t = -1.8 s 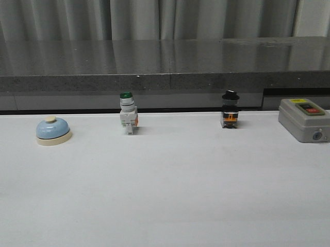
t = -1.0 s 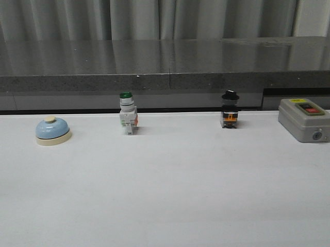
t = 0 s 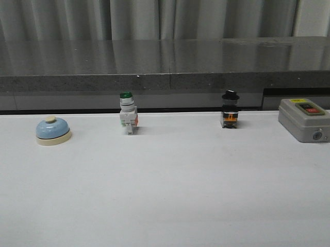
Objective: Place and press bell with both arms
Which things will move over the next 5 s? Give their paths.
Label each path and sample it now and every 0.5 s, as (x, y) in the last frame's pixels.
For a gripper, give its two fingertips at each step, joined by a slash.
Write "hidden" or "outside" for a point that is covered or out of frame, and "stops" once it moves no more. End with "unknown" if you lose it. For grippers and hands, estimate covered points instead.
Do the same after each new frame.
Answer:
blue and cream bell: (53, 131) (53, 131) (53, 131) (53, 131) (53, 131) (53, 131) (53, 131) (52, 131) (47, 112) (52, 90) (108, 111)
left gripper: outside outside (0, 46)/(6, 42) (7, 67)/(29, 63) (18, 97)/(62, 95) (24, 112)/(65, 109) (30, 126)/(68, 124) (35, 131)/(67, 131) (31, 111)/(61, 112) (35, 89)/(66, 91) (92, 108)/(122, 114)

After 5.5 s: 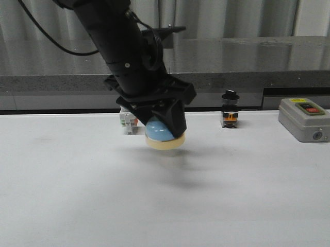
blue and cream bell: (164, 133) (164, 149) (164, 155) stops
left gripper: (150, 127)/(178, 137) (148, 143)/(177, 154) (145, 153)/(180, 166) (138, 114)/(178, 123) (70, 46)/(115, 45) outside outside outside outside outside outside

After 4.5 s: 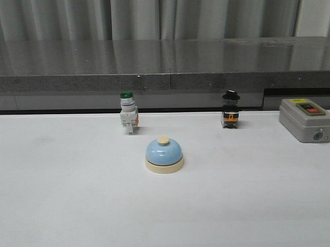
right gripper: outside outside outside outside outside outside outside outside (226, 91)/(223, 88) (210, 101)/(207, 98) (184, 118)/(180, 115)

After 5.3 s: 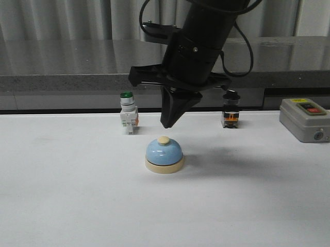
right gripper: (168, 128)/(164, 126) (167, 127)/(164, 125) (167, 131)/(164, 128) (168, 136)/(164, 133) (178, 88)/(174, 85) (223, 29)/(219, 27) outside outside outside outside outside

